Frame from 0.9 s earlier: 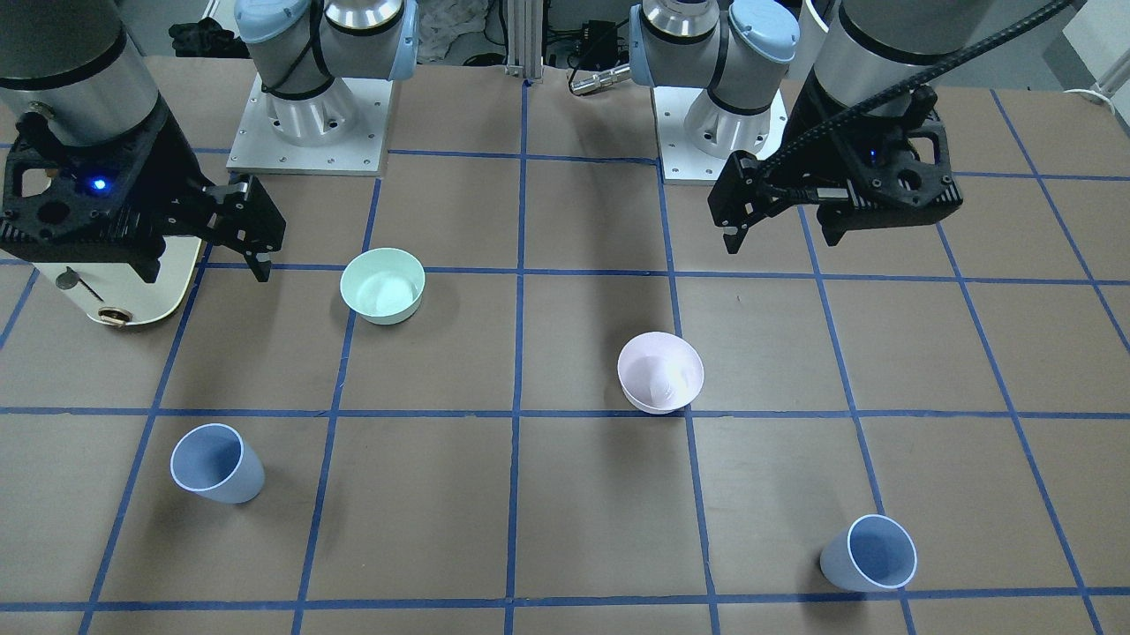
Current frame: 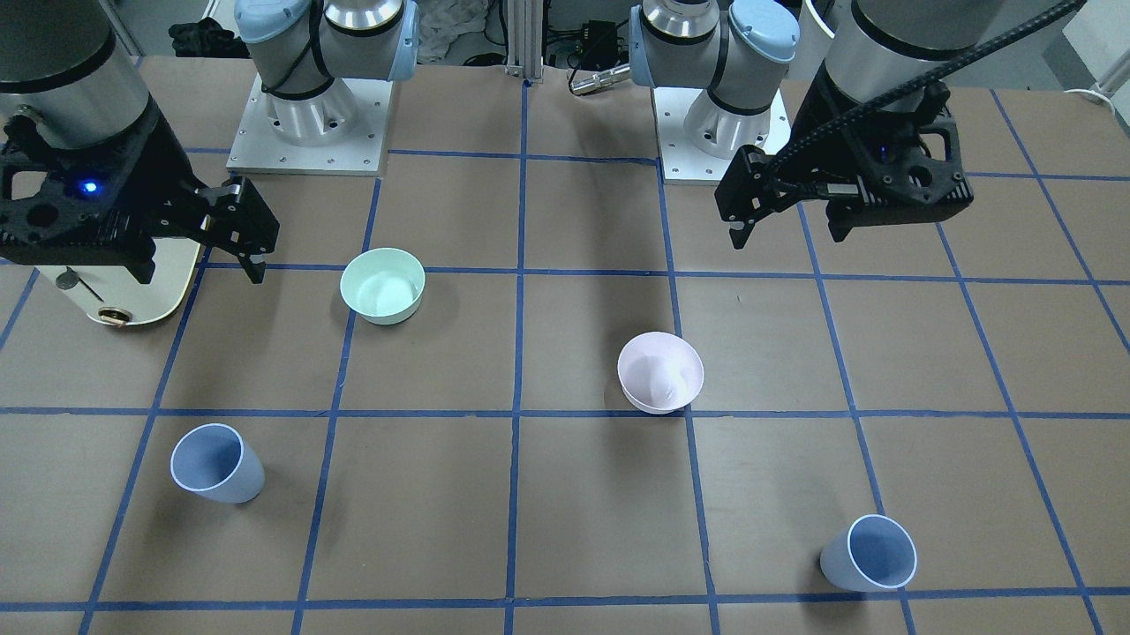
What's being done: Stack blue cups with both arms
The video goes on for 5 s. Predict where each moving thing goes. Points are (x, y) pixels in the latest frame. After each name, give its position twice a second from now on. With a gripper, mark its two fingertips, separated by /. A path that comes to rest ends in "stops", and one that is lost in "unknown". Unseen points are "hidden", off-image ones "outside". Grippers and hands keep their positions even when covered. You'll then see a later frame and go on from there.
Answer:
blue cup: (867, 554) (867, 554) (867, 554) (867, 554) hidden hidden hidden hidden (512, 406) stops
blue cup: (217, 464) (217, 464) (217, 464) (217, 464) (217, 464) (217, 464) (217, 465) (216, 468) (212, 468) (245, 452) (352, 412)
robot's left gripper: (828, 240)/(738, 246) (857, 376)/(769, 384) (880, 520)/(806, 532) (854, 552)/(804, 560) (826, 555)/(823, 556) (687, 530)/(683, 530) (508, 470)/(504, 470) (480, 417)/(477, 417) (496, 401)/(481, 403) (558, 334)/(487, 341) (684, 280)/(600, 280)
robot's right gripper: (259, 276)/(157, 277) (255, 279)/(153, 280) (241, 288)/(139, 288) (164, 375)/(68, 366) (148, 461)/(63, 451) (183, 478)/(109, 470) (201, 467)/(131, 460) (200, 467)/(167, 464) (178, 469)/(175, 469) (196, 451)/(193, 451) (318, 406)/(315, 406)

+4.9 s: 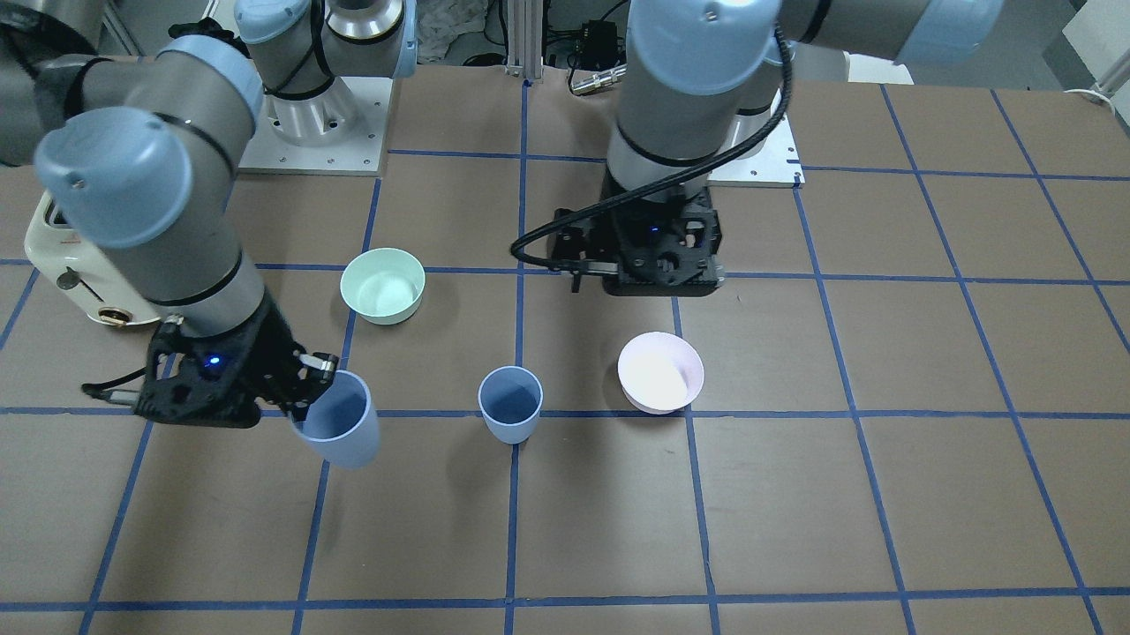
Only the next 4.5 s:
blue cup: (337, 418) (441, 377) (492, 363) (500, 372) (506, 380) stops
robot's left gripper: (661, 285)/(577, 286) (759, 264)/(676, 264) (769, 268)/(686, 268) (770, 268)/(687, 268) (770, 266)/(688, 266) (771, 266)/(688, 265) (771, 265)/(688, 265) (770, 265)/(687, 264) (770, 262)/(687, 262) (770, 254)/(688, 253)
robot's right gripper: (298, 414)/(294, 414) (424, 358)/(421, 358) (463, 347)/(460, 347) (470, 357)/(466, 357) (472, 366)/(469, 366) (475, 374)/(470, 373) (475, 383)/(432, 379) (311, 381)/(219, 374) (248, 300)/(149, 295) (250, 296)/(152, 291)

